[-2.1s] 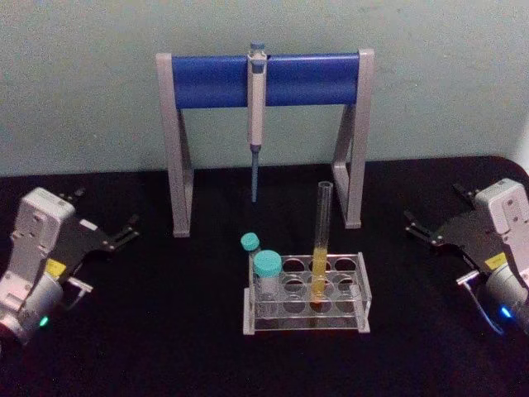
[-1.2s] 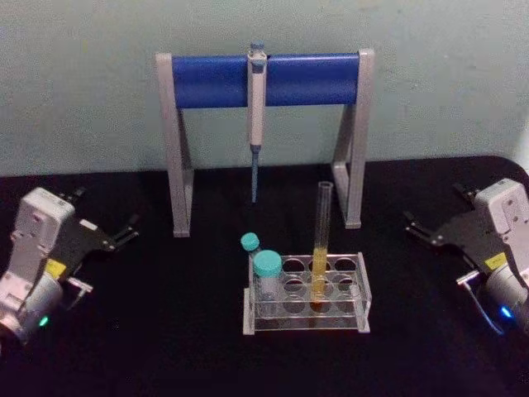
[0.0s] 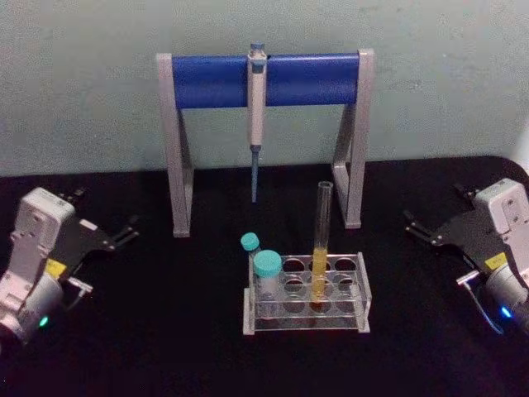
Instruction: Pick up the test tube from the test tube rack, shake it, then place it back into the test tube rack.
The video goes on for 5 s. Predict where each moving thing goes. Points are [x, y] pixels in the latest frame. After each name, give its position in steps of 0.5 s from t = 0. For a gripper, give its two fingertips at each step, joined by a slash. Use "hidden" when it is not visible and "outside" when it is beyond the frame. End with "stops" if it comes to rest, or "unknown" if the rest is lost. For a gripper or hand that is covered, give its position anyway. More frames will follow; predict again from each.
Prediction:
robot's right gripper: [410, 212]/[458, 186] [410, 212]/[458, 186] [410, 212]/[458, 186] [390, 217]/[436, 190] [356, 229]/[395, 203] [332, 243]/[364, 216] [313, 233]/[342, 208] [304, 226]/[333, 202] [306, 225]/[332, 203] [313, 219]/[326, 208] [317, 217]/[324, 211]

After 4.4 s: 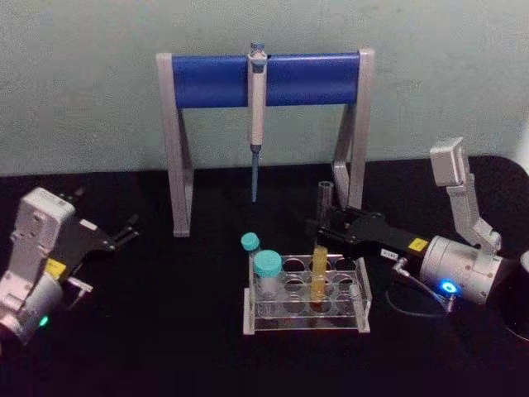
glass test tube with yellow liquid: [321, 246] [321, 243] [322, 240] [324, 227] [326, 208] [329, 189] [353, 190] [340, 207] [327, 193] [337, 190] [341, 205]
robot's right gripper: [310, 220]/[327, 206] [317, 217]/[324, 211] [316, 215]/[323, 209] [312, 210]/[319, 201] [318, 176]/[326, 167] [320, 169]/[328, 161] [345, 170]/[354, 162] [328, 194]/[336, 185] [318, 167]/[326, 159] [330, 164]/[339, 156] [341, 181]/[350, 172]

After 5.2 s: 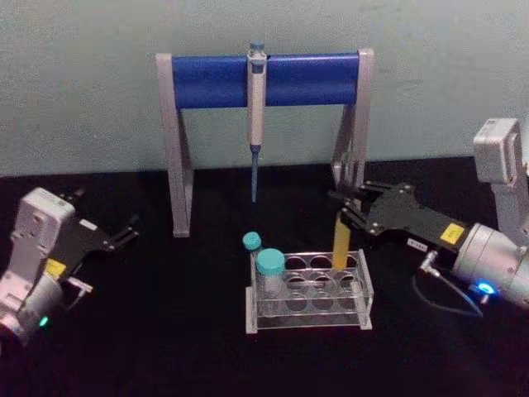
glass test tube with yellow liquid: [343, 212] [339, 196] [336, 180] [340, 182] [344, 184] [340, 185] [331, 185] [322, 184] [331, 184] stops
robot's right gripper: [333, 193]/[342, 184] [316, 174]/[324, 166] [328, 159]/[337, 152] [326, 160]/[335, 153] [329, 161]/[338, 154] [346, 184]/[355, 176] [306, 189]/[315, 181] [315, 164]/[324, 156] [322, 163]/[331, 156] stops

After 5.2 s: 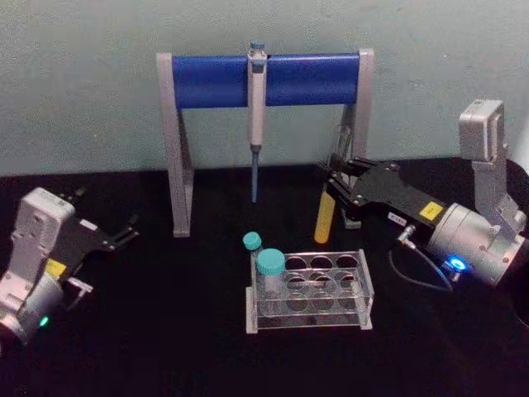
glass test tube with yellow liquid: [331, 184] [330, 188] [329, 192] [327, 202] [325, 210] [325, 221] [324, 235] [323, 246] [323, 249] [323, 250] [317, 246]
robot's right gripper: [323, 164]/[332, 156] [322, 165]/[331, 157] [321, 168]/[330, 160] [318, 181]/[327, 173] [317, 189]/[325, 181] [316, 199]/[324, 192] [316, 211]/[324, 203] [314, 223]/[322, 216] [313, 226]/[322, 219] [313, 226]/[321, 219] [305, 231]/[327, 212]

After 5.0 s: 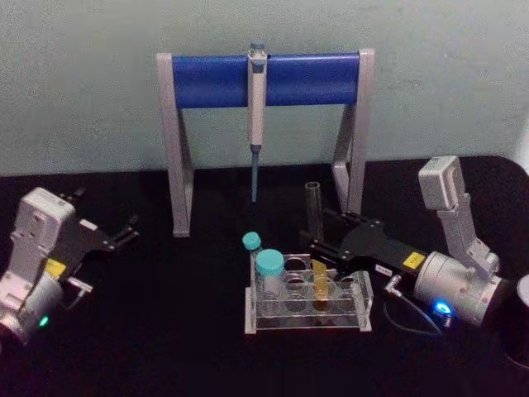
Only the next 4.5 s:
robot's right gripper: [305, 231]/[327, 212] [300, 237]/[333, 207] [315, 234]/[349, 203] [381, 220]/[427, 198] [388, 243]/[435, 226] [378, 256]/[423, 240] stops

